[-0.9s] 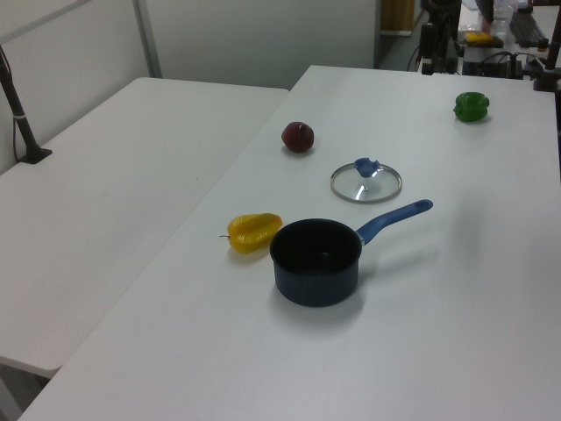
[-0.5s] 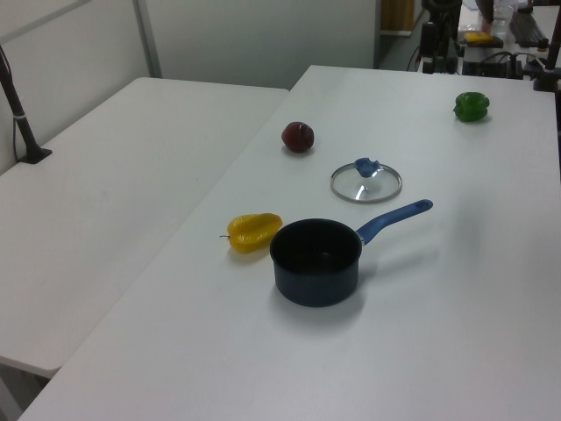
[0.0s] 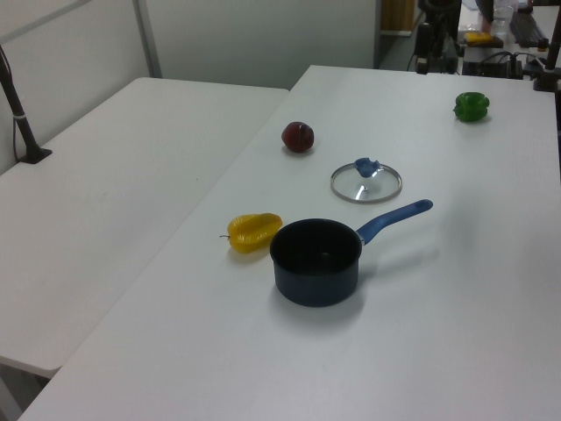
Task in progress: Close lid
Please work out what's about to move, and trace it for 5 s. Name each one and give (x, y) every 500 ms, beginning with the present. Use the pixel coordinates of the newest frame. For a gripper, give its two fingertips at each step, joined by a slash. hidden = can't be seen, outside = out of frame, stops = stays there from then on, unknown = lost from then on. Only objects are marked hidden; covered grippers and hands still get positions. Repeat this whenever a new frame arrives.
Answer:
glass lid with blue knob: (366, 181) (366, 181) (366, 181) (366, 181) (366, 181) (365, 180) (357, 168) (337, 166) (319, 200) (315, 224) (315, 235)
gripper: (434, 59)/(421, 75) (403, 104)/(390, 121) (383, 137)/(371, 155) (375, 160)/(363, 177) (370, 163)/(359, 178) (368, 165)/(359, 177) (365, 155)/(355, 166) (341, 147)/(330, 157) (322, 181)/(312, 194) (319, 208)/(310, 224) (317, 212)/(309, 228)

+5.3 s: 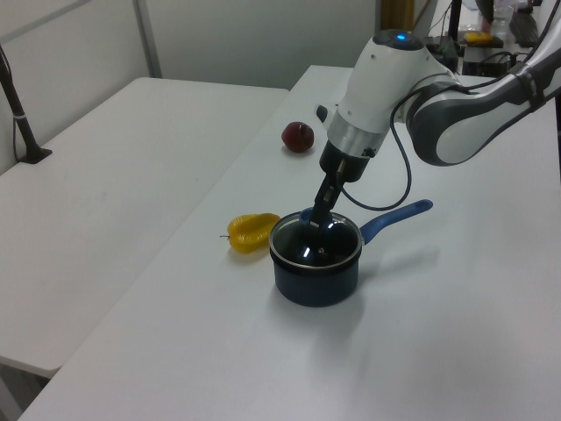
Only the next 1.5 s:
gripper: (318, 216)/(310, 233) (318, 223)/(310, 240) (318, 211)/(306, 236) (331, 140)/(313, 160)

